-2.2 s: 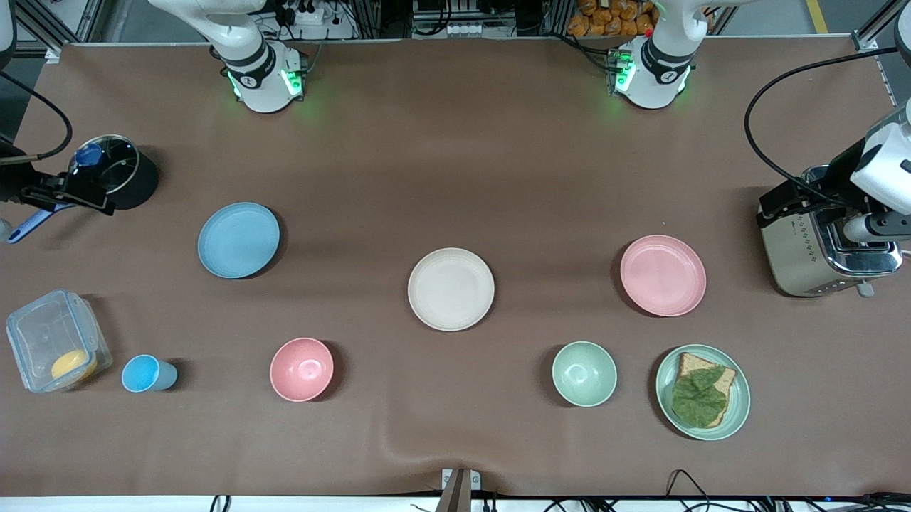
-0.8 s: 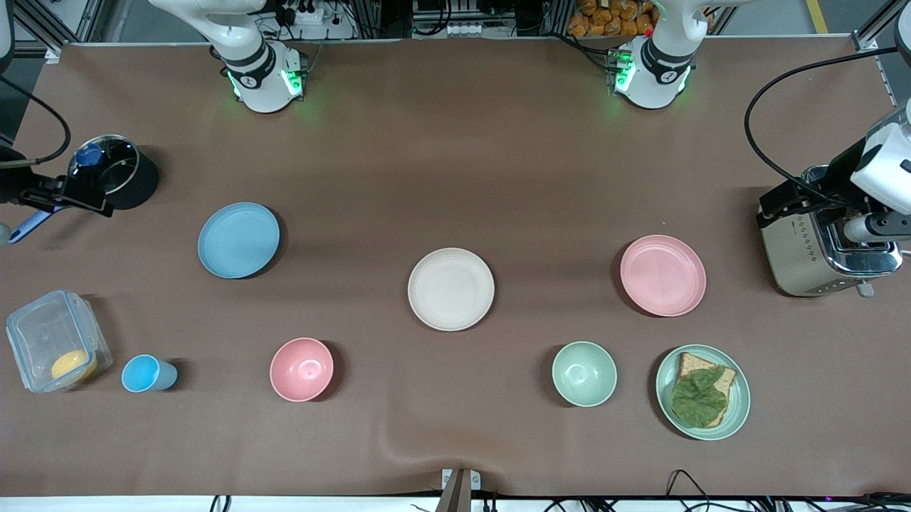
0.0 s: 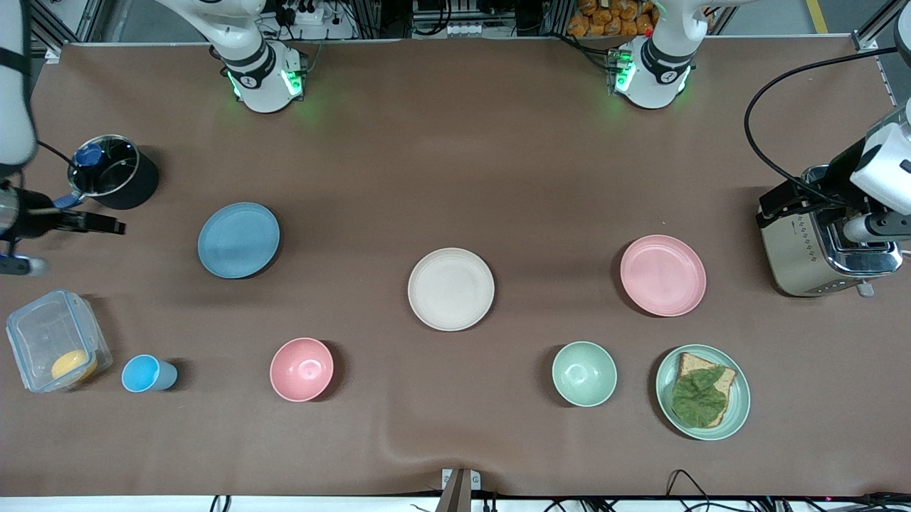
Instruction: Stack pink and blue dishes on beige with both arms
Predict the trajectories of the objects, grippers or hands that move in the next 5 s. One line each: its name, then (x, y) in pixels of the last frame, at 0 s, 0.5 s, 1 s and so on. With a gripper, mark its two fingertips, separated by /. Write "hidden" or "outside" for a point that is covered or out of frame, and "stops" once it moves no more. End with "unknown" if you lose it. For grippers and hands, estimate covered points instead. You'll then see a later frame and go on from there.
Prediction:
pink plate: (663, 274) (663, 274) (663, 274) (663, 274) (663, 274) (663, 274) (663, 274) (663, 274) (652, 275) (608, 279) (551, 280)
robot's left gripper: (761, 224)/(815, 223) (760, 224)/(814, 223) (758, 225)/(813, 224) (749, 232)/(802, 231) (701, 261)/(743, 258) (676, 278)/(714, 276) (679, 267)/(715, 268) (685, 269)/(707, 269) (691, 270)/(695, 270) (649, 271)/(651, 271) (562, 272)/(564, 272)
robot's right gripper: (81, 226)/(123, 229) (125, 239)/(163, 239) (159, 251)/(189, 247) (181, 253)/(208, 248) (198, 255)/(214, 251) (209, 252)/(210, 251) stops

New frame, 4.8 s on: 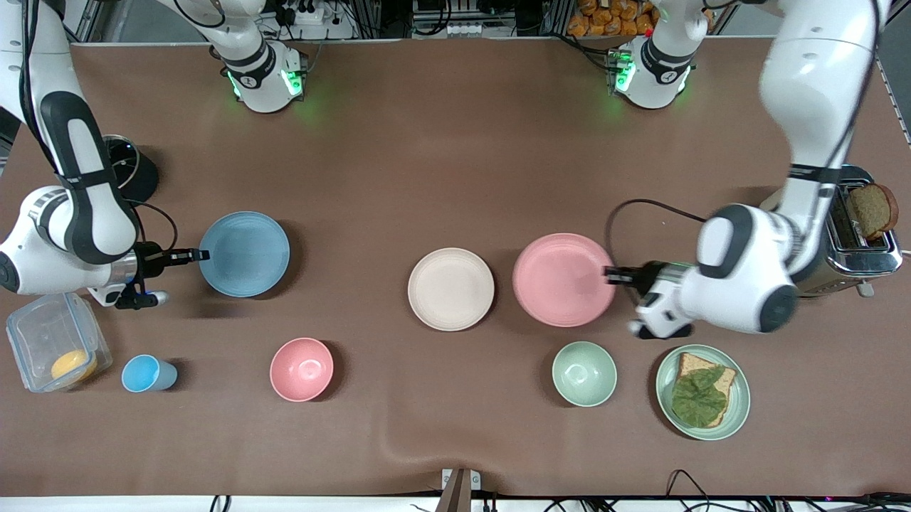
blue plate: (243, 255) (254, 254) (265, 254) (276, 253) (295, 259) (307, 262) (367, 269) (410, 279) (437, 284) (446, 285) (450, 289)
pink plate: (564, 280) (527, 281) (490, 281) (454, 282) (451, 290) (451, 289) (451, 289) (451, 289) (451, 289) hidden hidden
robot's left gripper: (603, 270)/(605, 270) (513, 270)/(516, 270) (495, 264)/(497, 265) (492, 281)/(494, 282) (483, 290)/(497, 294) (534, 322)/(575, 338) (627, 297)/(677, 308) (709, 272)/(765, 274) (743, 220)/(799, 216) (741, 215)/(796, 212) (756, 217)/(810, 212)
robot's right gripper: (206, 255)/(207, 254) (205, 256)/(207, 256) (214, 251)/(215, 251) (236, 252)/(238, 252) (253, 254)/(255, 254) (262, 255)/(264, 255) (326, 255)/(327, 255) (377, 272)/(378, 273) (398, 271)/(400, 272) (405, 276)/(406, 277) (407, 278)/(416, 279)

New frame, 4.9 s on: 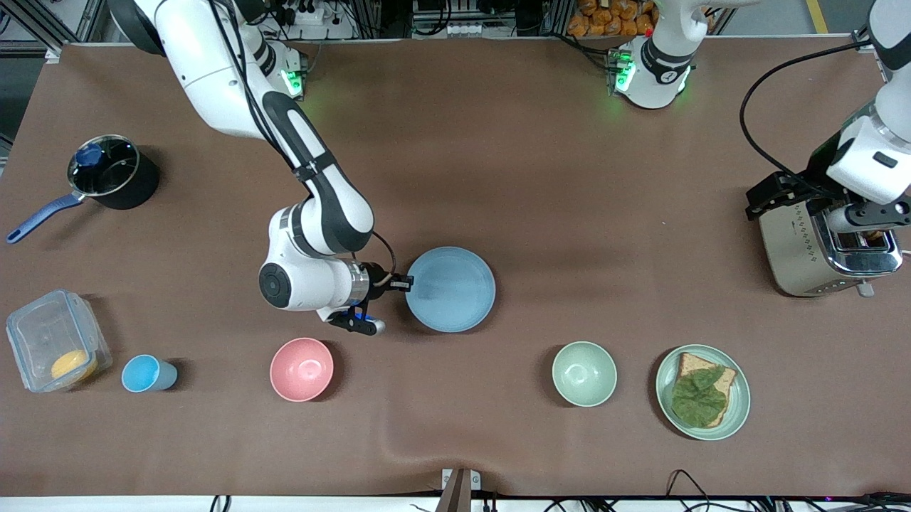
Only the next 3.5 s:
robot's right gripper: (407, 279)/(412, 280) (392, 283)/(421, 288) (276, 290)/(309, 297) (170, 283)/(209, 287) (118, 244)/(165, 246) (70, 190)/(122, 193) (65, 191)/(117, 195) (62, 194)/(115, 197)

